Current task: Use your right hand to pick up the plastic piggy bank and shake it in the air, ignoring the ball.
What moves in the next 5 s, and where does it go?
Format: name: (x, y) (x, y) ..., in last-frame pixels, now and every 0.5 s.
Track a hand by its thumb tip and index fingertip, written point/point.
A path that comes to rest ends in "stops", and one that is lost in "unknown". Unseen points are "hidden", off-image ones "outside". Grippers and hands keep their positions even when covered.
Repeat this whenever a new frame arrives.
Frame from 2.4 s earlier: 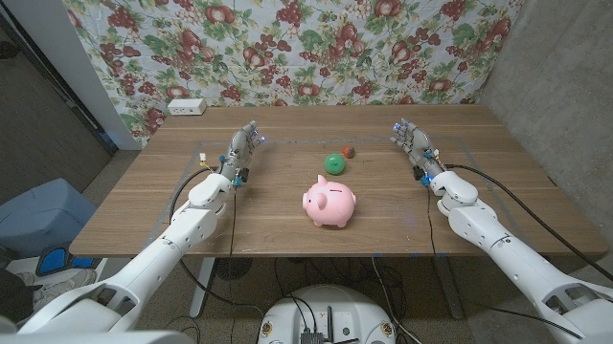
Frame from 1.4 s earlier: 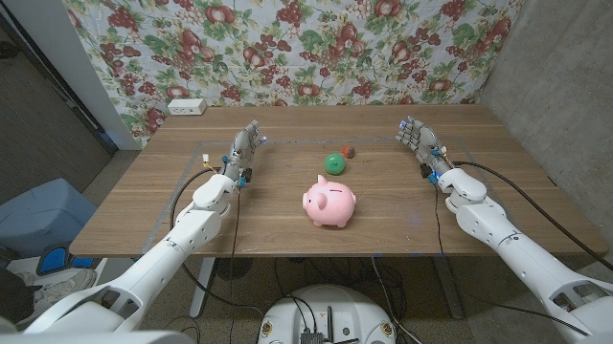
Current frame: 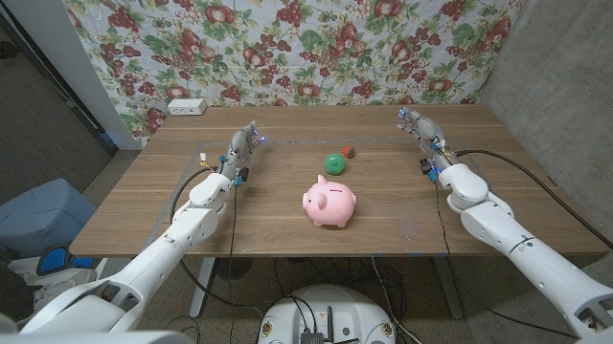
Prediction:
right hand: (400, 116)/(403, 109) (401, 112)/(404, 106) (401, 109)/(403, 104) (400, 109)/(401, 104) (398, 111)/(399, 106) (397, 114)/(398, 109) (395, 116)/(397, 111) (390, 120)/(394, 113) (383, 125)/(386, 118) (377, 132)/(382, 122) (372, 140)/(377, 127)

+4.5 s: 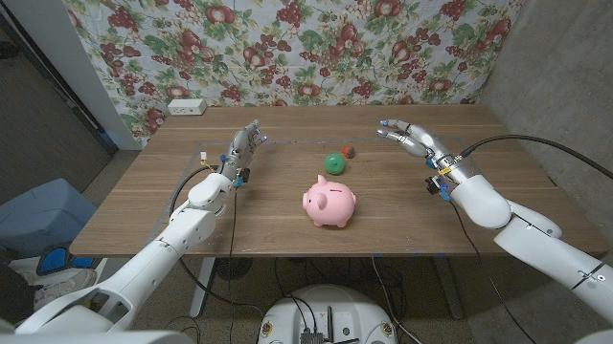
right hand: (377, 132)/(382, 122) (372, 140)/(377, 127) (366, 147)/(372, 131) (360, 156)/(367, 136) (355, 164)/(363, 141) (353, 172)/(361, 145) (351, 179)/(360, 149) (349, 186)/(358, 153) (346, 194)/(357, 157) (344, 200)/(353, 161) (340, 205)/(348, 166)

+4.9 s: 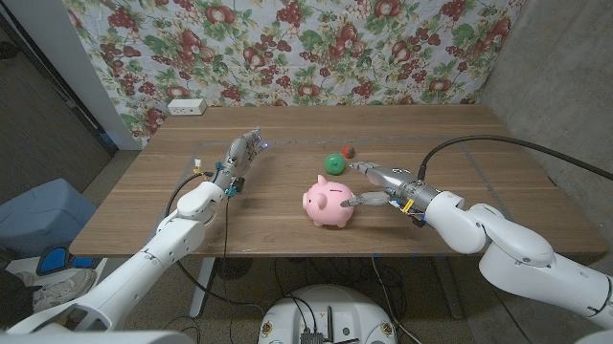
right hand: (341, 204)/(350, 165) (336, 207)/(344, 168) (331, 210)/(338, 170) (327, 212)/(332, 173) (323, 213)/(327, 174) (323, 215)/(326, 176) (324, 217)/(328, 178) (325, 217)/(331, 178) (324, 220)/(334, 179) (325, 217)/(338, 176) (327, 212)/(342, 173)

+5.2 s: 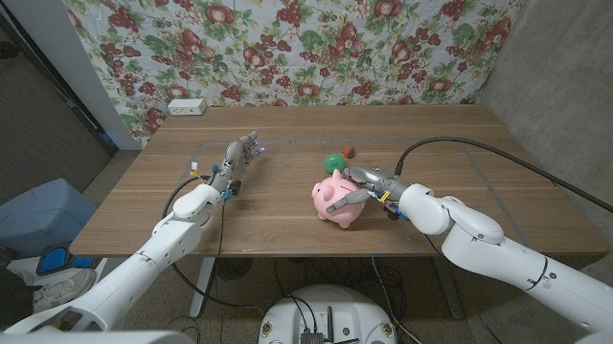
pink piggy bank: (339, 200) (343, 187) (350, 175) (359, 165) (369, 158) (375, 150) (380, 144) (398, 135) (415, 126) stops
right hand: (328, 210)/(344, 172) (331, 194)/(351, 161) (338, 181)/(363, 153) (349, 169)/(377, 145) (359, 160)/(390, 142) (366, 151)/(397, 137) (371, 144)/(403, 132) (389, 133)/(422, 128) (408, 123)/(440, 125) stops

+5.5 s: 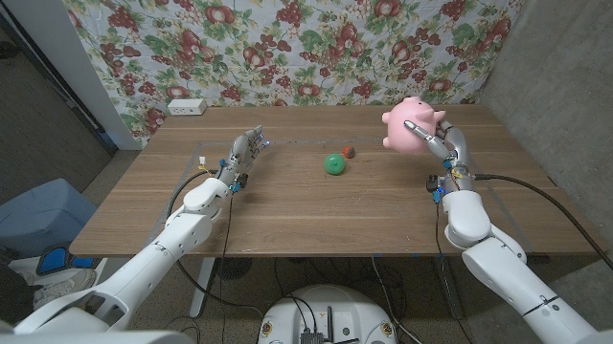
pink piggy bank: (412, 125) (398, 134) (397, 135) (404, 131) (411, 126) (427, 121) (436, 119) (423, 124) (407, 130) (395, 135) (396, 135)
right hand: (405, 123)/(438, 124) (391, 131)/(423, 126) (390, 132)/(421, 126) (397, 127)/(429, 125) (404, 122)/(437, 123) (423, 116)/(453, 126) (433, 114)/(462, 128) (420, 118)/(449, 127) (403, 125)/(433, 126) (389, 131)/(420, 125) (391, 131)/(420, 125)

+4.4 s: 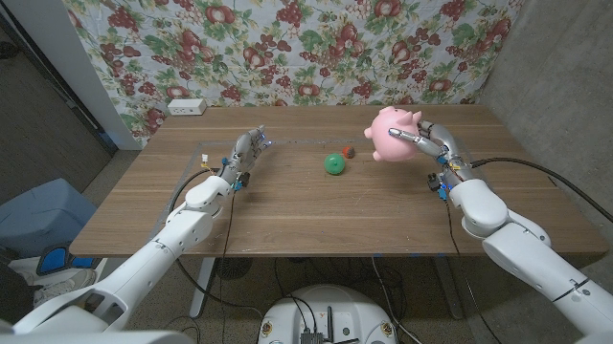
pink piggy bank: (395, 135) (395, 135) (409, 126) (425, 120) (428, 120) (411, 124) (393, 134) (385, 141) (388, 137) (409, 123) (421, 116)
right hand: (389, 131)/(420, 125) (390, 131)/(420, 125) (405, 122)/(435, 122) (422, 115)/(451, 123) (425, 113)/(454, 124) (408, 119)/(437, 122) (389, 129)/(417, 123) (378, 137)/(406, 127) (380, 132)/(409, 124) (402, 118)/(433, 120) (416, 110)/(447, 118)

